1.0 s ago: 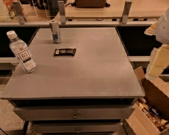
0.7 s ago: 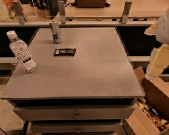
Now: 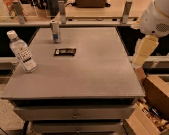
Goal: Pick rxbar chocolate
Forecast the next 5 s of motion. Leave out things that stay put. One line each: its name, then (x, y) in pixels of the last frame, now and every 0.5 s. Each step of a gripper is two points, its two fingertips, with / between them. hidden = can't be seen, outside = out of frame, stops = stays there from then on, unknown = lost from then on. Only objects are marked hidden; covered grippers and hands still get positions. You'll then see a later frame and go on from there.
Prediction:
robot gripper: (135, 67)/(132, 27) (121, 57)/(118, 22) (107, 53)/(106, 21) (92, 57)/(92, 28) (81, 61)/(84, 34) (75, 63)/(79, 37) (73, 61)/(77, 37) (70, 59)/(74, 36) (67, 59)/(72, 38) (66, 59)/(70, 41) (65, 59)/(68, 44)

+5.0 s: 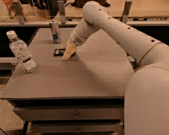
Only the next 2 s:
black RXBAR chocolate bar: (65, 52) (64, 52) (64, 50) (65, 47) (65, 45)
robot gripper: (65, 59)/(68, 44) (65, 54)/(65, 47) (65, 50)/(64, 46) (66, 47)/(65, 44) (66, 44)/(65, 41)

